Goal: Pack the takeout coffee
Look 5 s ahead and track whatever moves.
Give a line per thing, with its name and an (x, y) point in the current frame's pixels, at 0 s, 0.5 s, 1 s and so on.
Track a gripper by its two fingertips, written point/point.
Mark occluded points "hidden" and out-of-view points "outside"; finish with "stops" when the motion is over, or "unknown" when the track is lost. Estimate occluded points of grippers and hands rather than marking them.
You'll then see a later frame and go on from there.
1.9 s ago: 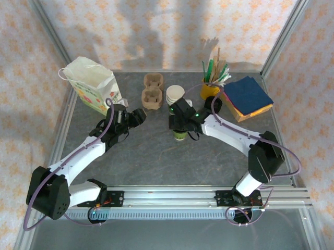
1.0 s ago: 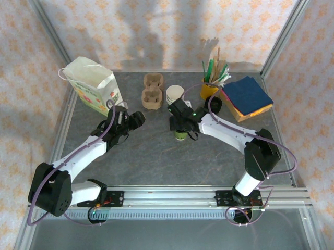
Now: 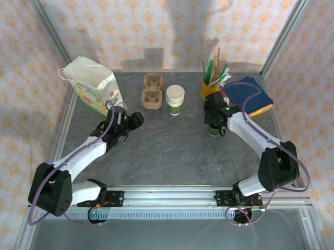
green coffee cup with black lid: (216, 126) (235, 123) (247, 122) stops
robot's left gripper: (133, 122)/(141, 117) (133, 124)/(142, 119) (133, 124)/(142, 119) (134, 123)/(142, 118) (132, 119)/(141, 114) (132, 111)/(141, 105) (139, 103)/(150, 98) (139, 102)/(147, 97) (140, 101)/(148, 96) stops
robot's right gripper: (211, 119)/(224, 120) (231, 115)/(244, 119) (242, 114)/(255, 120) (244, 113)/(258, 120) (246, 106)/(263, 116) (240, 90)/(254, 101) (196, 106)/(208, 112) (191, 109)/(204, 111) stops

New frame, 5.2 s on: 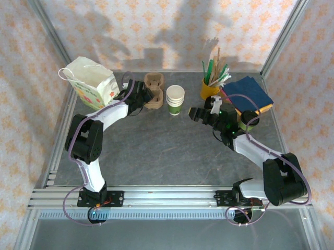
brown cardboard cup carrier: (153, 89) (153, 89) (154, 88) (154, 88) (154, 87) (155, 85) (156, 88) (157, 93) (161, 102) (166, 111) (166, 115)
robot's left gripper: (142, 99)/(149, 94) (142, 101)/(149, 96) (143, 101)/(149, 96) (145, 98)/(150, 94) (147, 94)/(149, 92) (146, 91)/(147, 90) (140, 81)/(141, 81) (133, 85)/(134, 85) (144, 108)/(144, 108) (149, 112)/(150, 112) (150, 112)/(150, 112)
robot's right gripper: (191, 109)/(203, 110) (190, 110)/(203, 111) (190, 110)/(203, 112) (190, 110)/(203, 112) (190, 111)/(203, 112) (190, 111)/(203, 112) (190, 100)/(203, 101) (175, 90)/(189, 87) (164, 102)/(178, 97) (166, 108)/(177, 102) (165, 111)/(176, 105)

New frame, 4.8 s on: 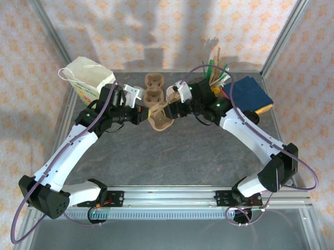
brown cardboard cup carrier: (166, 111) (164, 120) (162, 130) (155, 136) (149, 137) (149, 137) (149, 137) (149, 137) (150, 135) (153, 133) (158, 131)
robot's left gripper: (150, 112)/(150, 112) (150, 111)/(150, 111) (149, 110)/(151, 111) (149, 111)/(151, 111) (133, 133)/(142, 132) (114, 135)/(122, 130) (107, 131)/(115, 126) (106, 131)/(114, 125) (103, 121)/(111, 115) (71, 88)/(80, 79) (71, 83)/(79, 74)
robot's right gripper: (165, 110)/(177, 104) (165, 112)/(174, 107) (166, 111)/(172, 108) (168, 112)/(174, 109) (166, 123)/(173, 118) (146, 135)/(154, 127) (146, 140)/(154, 130) (149, 142)/(155, 135) (149, 140)/(153, 135) (151, 133)/(155, 129) (157, 133)/(162, 129)

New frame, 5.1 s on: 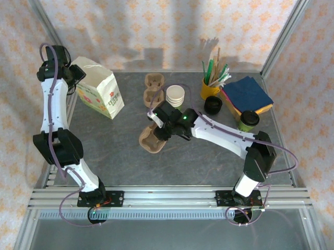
brown cardboard cup carrier: (159, 131) (161, 131) (164, 128) (167, 121) (170, 114) (165, 108) (160, 114) (164, 115) (167, 113) (168, 110) (167, 115)
white printed paper bag: (95, 87) (96, 87) (99, 94) (121, 107) (144, 119) (158, 125) (161, 127) stops
robot's left gripper: (71, 83)/(79, 75) (80, 83)/(85, 80) (83, 92)/(83, 92) (99, 107)/(99, 107) (126, 114)/(126, 114) (145, 117)/(145, 117) (148, 118)/(148, 118) (150, 118)/(150, 118) stops
robot's right gripper: (158, 133)/(163, 129) (160, 134)/(165, 129) (163, 131)/(168, 127) (169, 129)/(174, 125) (172, 118)/(177, 114) (167, 109)/(172, 105) (156, 113)/(160, 108) (165, 118)/(169, 113) (168, 117)/(171, 112) (169, 109)/(173, 104) (170, 118)/(173, 113)

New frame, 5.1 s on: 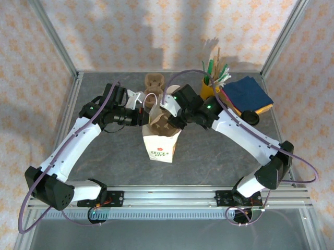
brown cardboard cup carrier: (166, 117) (166, 118) (166, 126) (165, 131) (165, 132) (165, 133) (165, 134) (166, 134) (166, 134) (167, 135) (170, 137)
white printed paper bag: (162, 128) (162, 128) (164, 129) (164, 129) (164, 129) (164, 129) (164, 129) (163, 129) (164, 128) (164, 129) (167, 135)
robot's left gripper: (150, 120)/(151, 120) (150, 120)/(150, 120) (149, 119)/(150, 119) (150, 119)/(151, 119) (150, 119)/(150, 119) (150, 119)/(150, 119) (151, 118)/(151, 118) (150, 118)/(151, 118) (147, 118)/(153, 117) (134, 101)/(146, 102) (124, 92)/(137, 93)
robot's right gripper: (171, 120)/(173, 116) (170, 121)/(173, 117) (171, 128)/(174, 124) (169, 133)/(172, 129) (169, 135)/(171, 131) (169, 137)/(173, 133) (168, 138)/(175, 129) (157, 121)/(167, 111) (172, 93)/(188, 93) (178, 105)/(189, 108) (179, 111)/(180, 111)

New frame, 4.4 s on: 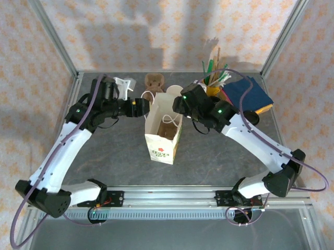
brown cardboard cup carrier: (166, 134) (169, 137) (173, 140) (169, 141) (164, 142) (162, 142) (161, 142) (161, 143) (165, 145) (165, 146) hidden
white printed paper bag: (164, 128) (166, 134) (169, 140) (168, 144) (165, 145) (163, 143) (161, 140) (160, 139) (163, 140) (164, 139) (165, 138)
robot's left gripper: (138, 105)/(150, 105) (127, 93)/(140, 94) (117, 88)/(132, 88) (116, 84)/(130, 84) (118, 84)/(130, 85) (134, 87)/(145, 87) (162, 111)/(169, 112) (161, 128)/(166, 129) (160, 135)/(164, 137) (166, 138)/(170, 139) (166, 144)/(169, 146)
robot's right gripper: (178, 103)/(190, 107) (179, 110)/(181, 110) (177, 114)/(177, 114) (176, 122)/(176, 122) (175, 118)/(175, 118) (172, 113)/(172, 113) (177, 117)/(177, 117) (180, 117)/(180, 117) (183, 116)/(183, 116) (184, 117)/(184, 117) (186, 117)/(186, 117)

